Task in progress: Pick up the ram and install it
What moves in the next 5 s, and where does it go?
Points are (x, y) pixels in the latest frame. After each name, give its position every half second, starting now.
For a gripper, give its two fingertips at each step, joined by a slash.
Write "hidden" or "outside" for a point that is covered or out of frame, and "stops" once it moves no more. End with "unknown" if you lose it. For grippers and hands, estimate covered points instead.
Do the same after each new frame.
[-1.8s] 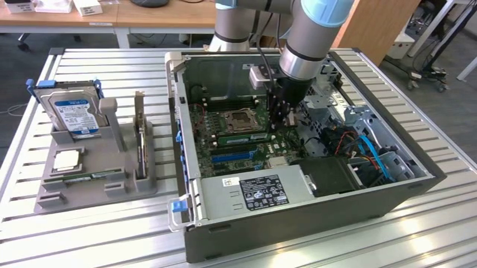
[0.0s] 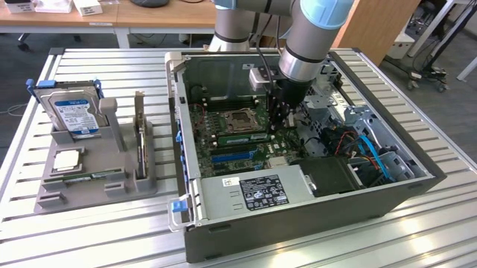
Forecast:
gripper: (270, 132)/(270, 132) (270, 133)/(270, 133) (270, 133)/(270, 133) (270, 133)/(270, 133) (270, 133)/(270, 133) (271, 130)/(271, 130) (272, 127)/(272, 127) (272, 126)/(272, 126) (266, 127)/(266, 127) (251, 128)/(251, 128) (246, 129)/(246, 129)

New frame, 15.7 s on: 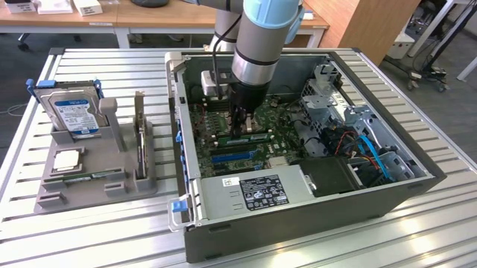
gripper: (234, 137)/(234, 138) (234, 137)/(234, 138) (234, 138)/(234, 138) (234, 138)/(234, 138) (234, 138)/(234, 138) (234, 137)/(234, 137) (235, 134)/(235, 134) (236, 130)/(236, 130) (236, 127)/(236, 127) stops

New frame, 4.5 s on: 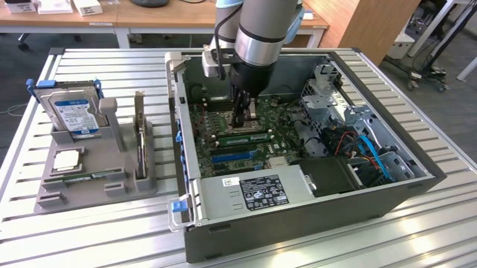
gripper: (236, 126)/(236, 126) (239, 125)/(239, 125) (244, 125)/(244, 125) (249, 124)/(249, 125) (253, 124)/(253, 124) stops

